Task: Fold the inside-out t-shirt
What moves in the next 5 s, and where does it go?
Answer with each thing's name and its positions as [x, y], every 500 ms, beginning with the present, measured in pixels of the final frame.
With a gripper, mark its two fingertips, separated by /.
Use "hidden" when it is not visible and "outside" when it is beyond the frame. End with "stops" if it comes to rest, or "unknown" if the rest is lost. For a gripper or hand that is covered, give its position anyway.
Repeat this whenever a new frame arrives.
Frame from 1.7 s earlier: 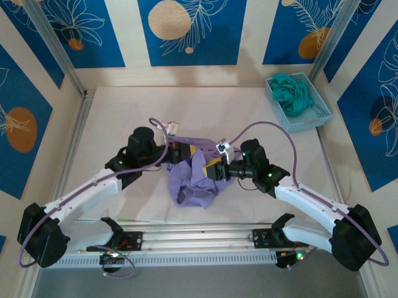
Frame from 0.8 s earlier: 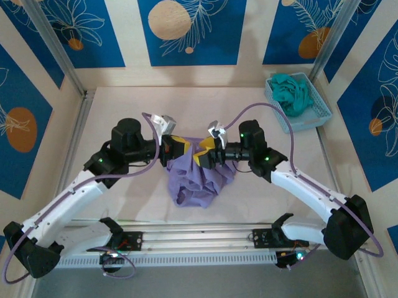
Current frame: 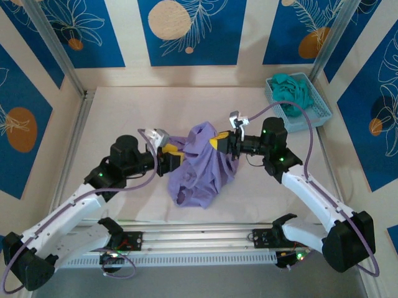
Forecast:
purple t-shirt: [200, 165] [200, 164] [200, 164] [200, 164] [200, 164] [199, 163] [198, 164] [194, 165] [191, 165] [190, 160] [187, 149]
robot's left gripper: [177, 149]/[183, 154] [178, 144]/[186, 151] [186, 143]/[192, 151] [189, 139]/[194, 148] [194, 137]/[197, 148] [193, 141]/[193, 141] [175, 137]/[175, 137] [138, 130]/[138, 130] [132, 128]/[132, 128] [133, 128]/[133, 128] [93, 76]/[93, 76]
robot's right gripper: [210, 140]/[210, 140] [211, 139]/[211, 139] [211, 139]/[211, 139] [211, 139]/[211, 139] [211, 140]/[211, 140] [213, 139]/[213, 139] [207, 139]/[207, 139] [223, 137]/[234, 135] [229, 148]/[241, 147] [235, 147]/[235, 147] [276, 104]/[276, 104]

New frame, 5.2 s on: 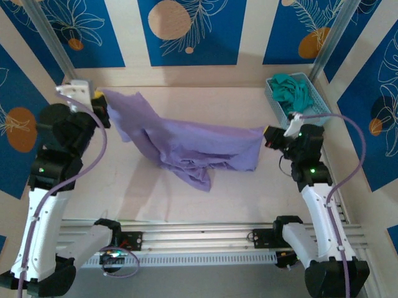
purple t-shirt: [185, 143] [180, 158] [178, 158] [178, 148] [176, 145] [168, 151] [161, 158] stops
robot's left gripper: [101, 92]/[101, 92] [109, 127]/[109, 127] [103, 122]/[103, 122] [108, 118]/[108, 118] [61, 70]/[61, 70] [99, 99]/[99, 99] [101, 103]/[101, 103] [103, 104]/[103, 104] stops
robot's right gripper: [266, 127]/[266, 127] [232, 157]/[232, 157] [232, 176]/[235, 177] [238, 142]/[238, 142] [261, 114]/[261, 114] [222, 130]/[225, 130] [221, 149]/[228, 150] [219, 152]/[226, 155] [217, 153]/[224, 157] [216, 148]/[222, 151] [218, 152]/[222, 153]

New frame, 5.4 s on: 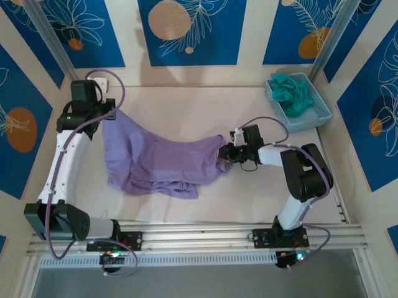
robot's left gripper: [106, 104]/[106, 104] [107, 104]/[107, 104] [99, 96]/[99, 96] [99, 106]/[99, 106] [102, 108]/[102, 108] stops
robot's right gripper: [218, 154]/[220, 155] [233, 145]/[233, 145] [246, 130]/[246, 130] [226, 151]/[226, 151] [225, 151]/[227, 151] [225, 150]/[230, 151] [226, 153]/[231, 153] [226, 153]/[231, 155] [226, 154]/[228, 154] [228, 148]/[229, 148] [227, 146]/[229, 146]

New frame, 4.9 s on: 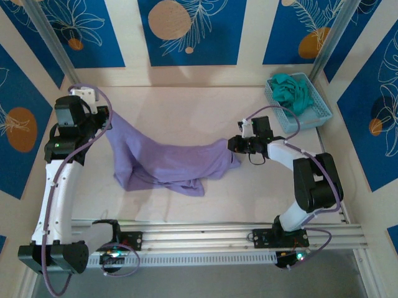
purple t-shirt: [166, 160] [166, 160] [173, 147] [170, 135] [181, 120] [172, 114] [175, 129] [188, 145] [182, 145] stops
robot's left gripper: [104, 109]/[104, 109] [104, 109]/[104, 109] [100, 106]/[100, 106] [19, 61]/[19, 61] [91, 53]/[91, 53] outside [35, 13]/[35, 13] [113, 48]/[113, 48] [120, 83]/[133, 79] [163, 147]/[175, 148] [213, 174]/[219, 186]
robot's right gripper: [228, 145]/[229, 145] [227, 146]/[227, 146] [246, 121]/[246, 121] [299, 91]/[299, 91] [280, 74]/[280, 74] [325, 72]/[325, 72] [322, 62]/[322, 62] [268, 68]/[268, 68] [257, 91]/[266, 91] [240, 173]/[249, 174] [248, 175]/[248, 175]

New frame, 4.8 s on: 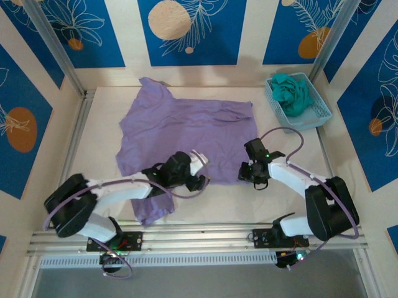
robot's left gripper: [198, 167]/[207, 177] [226, 172]/[230, 182] [226, 175]/[226, 175] [219, 172]/[219, 172] [220, 172]/[220, 172] [221, 172]/[221, 172] [221, 173]/[221, 173] [221, 173]/[221, 173] [221, 175]/[221, 175] [221, 175]/[221, 175] [224, 171]/[224, 171]
robot's right gripper: [243, 176]/[249, 178] [247, 169]/[247, 169] [240, 153]/[240, 153] [234, 155]/[240, 156] [227, 165]/[238, 165] [228, 167]/[239, 168] [232, 162]/[242, 162] [233, 161]/[238, 160] [237, 158]/[237, 158] [242, 162]/[242, 162] [246, 160]/[246, 160]

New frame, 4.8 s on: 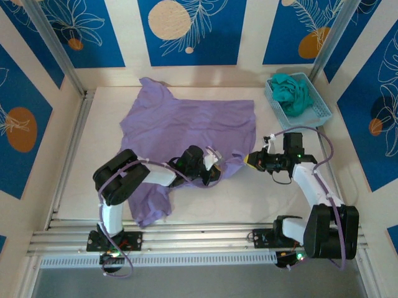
robot's right gripper: [245, 160]/[245, 160] [251, 162]/[252, 162] [253, 167]/[258, 168] [247, 170]/[253, 172] [249, 166]/[252, 167] [249, 167]/[252, 168] [249, 161]/[249, 161] [249, 150]/[249, 150] [251, 156]/[251, 156] [249, 168]/[249, 168] [250, 158]/[250, 158]

